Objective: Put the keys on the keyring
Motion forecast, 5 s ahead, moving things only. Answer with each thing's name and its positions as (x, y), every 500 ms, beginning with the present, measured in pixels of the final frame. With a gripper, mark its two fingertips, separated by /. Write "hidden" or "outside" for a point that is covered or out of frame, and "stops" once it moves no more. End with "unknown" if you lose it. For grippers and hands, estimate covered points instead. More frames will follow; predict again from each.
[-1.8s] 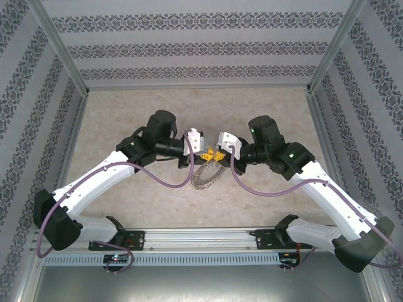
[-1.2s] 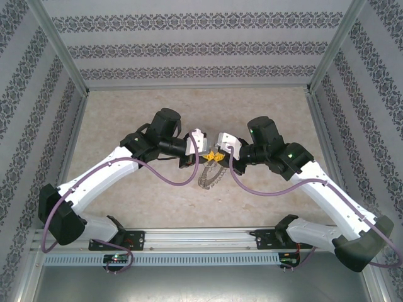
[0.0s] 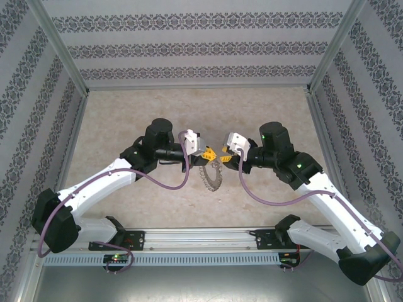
metal disc with keyrings: (211, 174) (210, 173) (209, 173) (208, 174) (208, 175) (207, 174) (204, 177) (203, 177) (205, 175) (205, 172) (207, 171)
robot's left gripper: (216, 158)/(216, 158) (214, 158)/(214, 158) (210, 160)/(210, 160) (209, 160)/(209, 161) (208, 163)/(208, 164) (206, 165)/(206, 166) (206, 166)/(206, 167) (206, 167)/(206, 167) (207, 167)/(207, 167) (207, 162)/(207, 163) (208, 163)/(208, 163)
robot's right gripper: (221, 159)/(223, 152) (216, 161)/(217, 156) (219, 162)/(221, 156) (226, 160)/(230, 154) (226, 165)/(228, 161) (216, 171)/(218, 167) (207, 176)/(210, 170) (207, 178)/(209, 170) (205, 172)/(207, 167) (211, 168)/(211, 167) (214, 165)/(215, 165)

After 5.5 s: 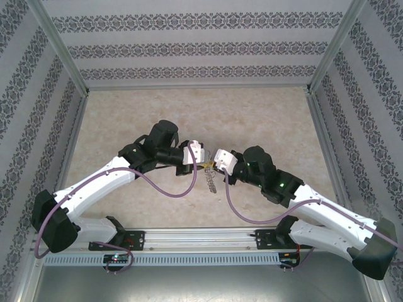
metal disc with keyrings: (209, 172) (209, 172) (204, 171) (207, 172) (205, 171) (196, 170) (180, 174) (202, 173) (214, 172) (222, 171) (222, 171)
key with green tag: hidden hidden hidden hidden hidden hidden (172, 159) (196, 157) (217, 160) (237, 164) (239, 165)
robot's left gripper: (208, 164)/(208, 164) (208, 163)/(208, 164) (205, 161)/(205, 162) (206, 163)/(206, 164) (207, 158)/(207, 169) (184, 147)/(190, 161) (153, 129)/(168, 139) (160, 131)/(173, 141) (167, 133)/(180, 144) (170, 134)/(182, 144) (167, 133)/(181, 143)
robot's right gripper: (212, 162)/(212, 162) (214, 163)/(214, 162) (212, 164)/(213, 163) (213, 163)/(213, 162) (211, 160)/(211, 159) (201, 159)/(201, 159) (184, 162)/(184, 161) (205, 163)/(205, 163) (231, 160)/(232, 160) (243, 167)/(244, 167) (247, 167)/(255, 169)

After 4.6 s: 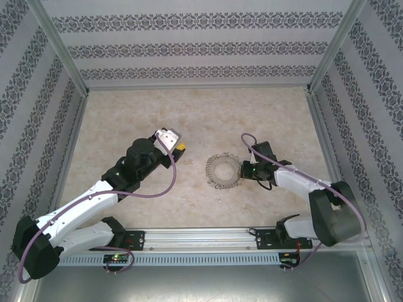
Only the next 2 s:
robot's left gripper: (170, 134)/(182, 144) (160, 131)/(176, 141) (105, 145)/(129, 144) (121, 143)/(142, 144) (120, 142)/(141, 142)
robot's right gripper: (243, 171)/(244, 172) (252, 158)/(266, 162) (273, 138)/(296, 143) (259, 148)/(280, 148) (266, 135)/(288, 137)

